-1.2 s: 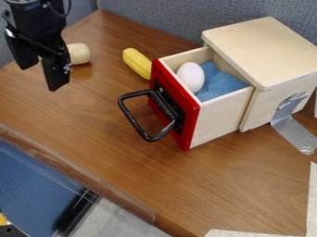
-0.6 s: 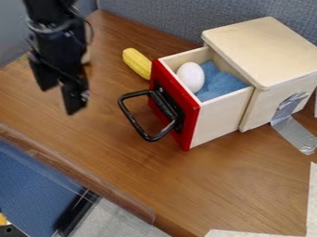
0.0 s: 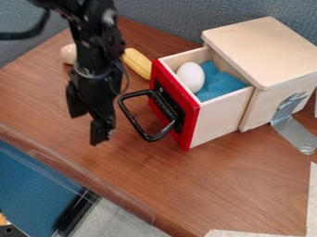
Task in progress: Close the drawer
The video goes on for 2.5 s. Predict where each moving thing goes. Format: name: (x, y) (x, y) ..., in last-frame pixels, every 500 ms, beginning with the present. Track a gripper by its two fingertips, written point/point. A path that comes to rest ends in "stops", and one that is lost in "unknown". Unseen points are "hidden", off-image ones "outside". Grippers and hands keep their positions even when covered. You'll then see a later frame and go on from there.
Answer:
wooden drawer with red front: (194, 99) (197, 98) (213, 92) (227, 86) (241, 81) (246, 79)
white egg: (190, 78) (193, 77) (208, 71) (221, 67) hidden hidden
blue cloth: (217, 83) (220, 82) (234, 77) (246, 73) hidden hidden
black robot gripper: (78, 115)/(97, 143) (94, 118)/(112, 143) (115, 107)/(135, 129) (129, 104)/(150, 123) (144, 101)/(166, 119) (147, 99)/(170, 116)

